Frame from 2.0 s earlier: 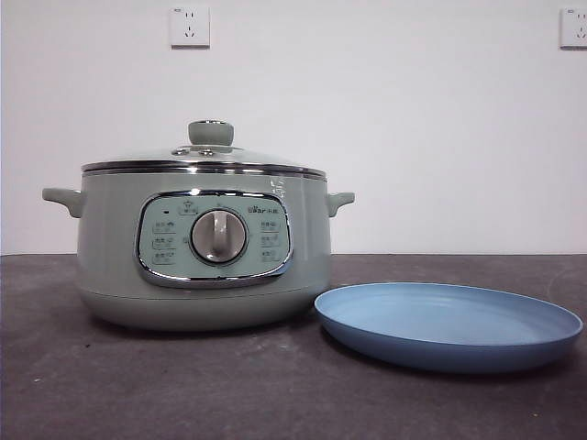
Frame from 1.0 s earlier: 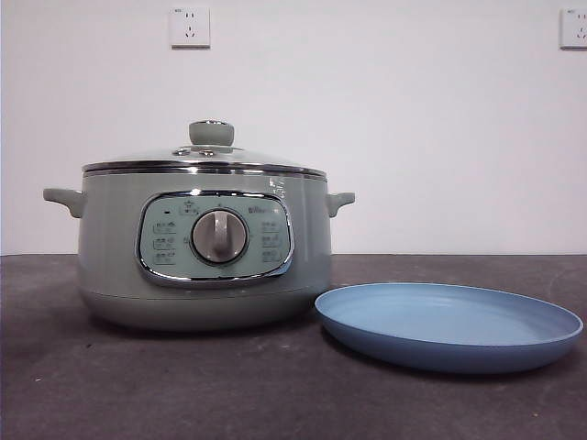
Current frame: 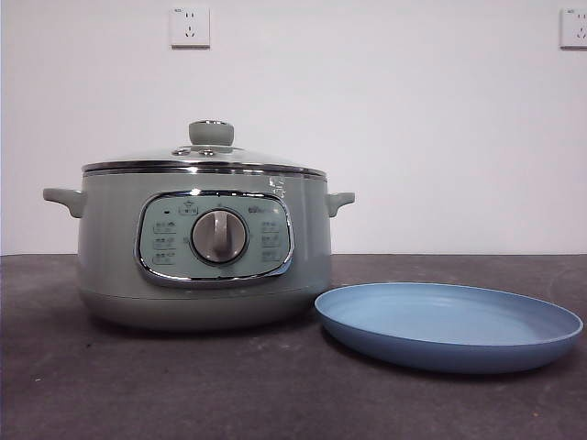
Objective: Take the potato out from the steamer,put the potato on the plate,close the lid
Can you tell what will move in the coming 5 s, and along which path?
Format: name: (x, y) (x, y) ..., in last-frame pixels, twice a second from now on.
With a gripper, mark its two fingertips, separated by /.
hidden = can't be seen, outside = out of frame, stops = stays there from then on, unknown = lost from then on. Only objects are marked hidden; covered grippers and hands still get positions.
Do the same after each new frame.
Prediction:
glass lid with green knob: (205, 154) (205, 154) (205, 154) (205, 154) (205, 154) (206, 154) (206, 151) (190, 113) (121, 17) (70, 2) hidden
left gripper: outside outside (135, 39)/(186, 2) (192, 114)/(245, 96) (190, 137)/(245, 121) (196, 144)/(236, 134) (199, 138)/(229, 132) (195, 122)/(227, 116) outside outside outside
right gripper: outside outside outside outside outside outside outside outside (388, 0)/(447, 35) (234, 45)/(304, 101) (163, 185)/(240, 204)

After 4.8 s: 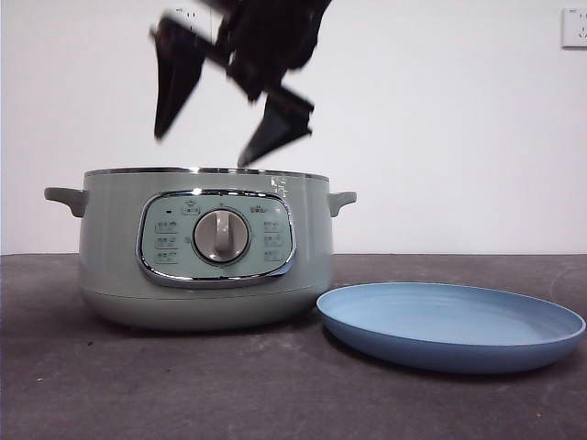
glass lid with green knob: hidden hidden hidden hidden hidden hidden hidden (182, 95) (205, 138) (206, 147) (207, 155)
orange-brown potato: hidden hidden (260, 62) (385, 65) (437, 230) (442, 286) (440, 302) stops
left gripper: outside outside outside outside outside outside outside (171, 70)/(207, 64) (199, 121)/(230, 115) (199, 132)/(231, 127) (200, 142)/(232, 137)
right gripper: (158, 139)/(240, 166) (170, 235)/(240, 246) (220, 81)/(283, 95) (356, 55)/(422, 58) (407, 218)/(473, 219) (406, 271)/(481, 277) (411, 189)/(494, 210) (455, 40)/(531, 64) (491, 0)/(557, 12) stops

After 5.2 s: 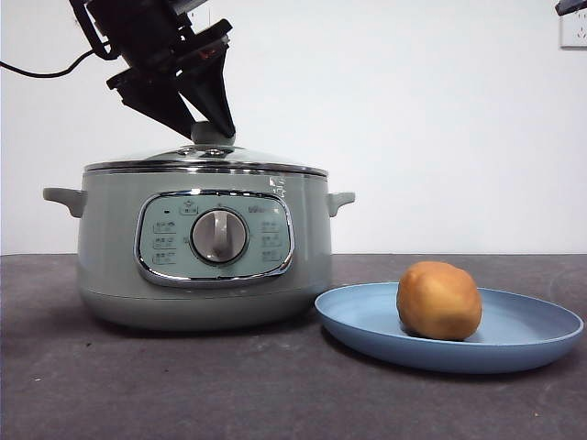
left gripper: (200, 142)/(232, 137) (172, 107)/(228, 91) (81, 30)/(133, 0) outside outside outside outside outside outside outside outside
right gripper: (491, 0)/(557, 12) (503, 0)/(564, 23) (514, 0)/(559, 50) (529, 1)/(564, 50) (541, 22)/(548, 30) stops

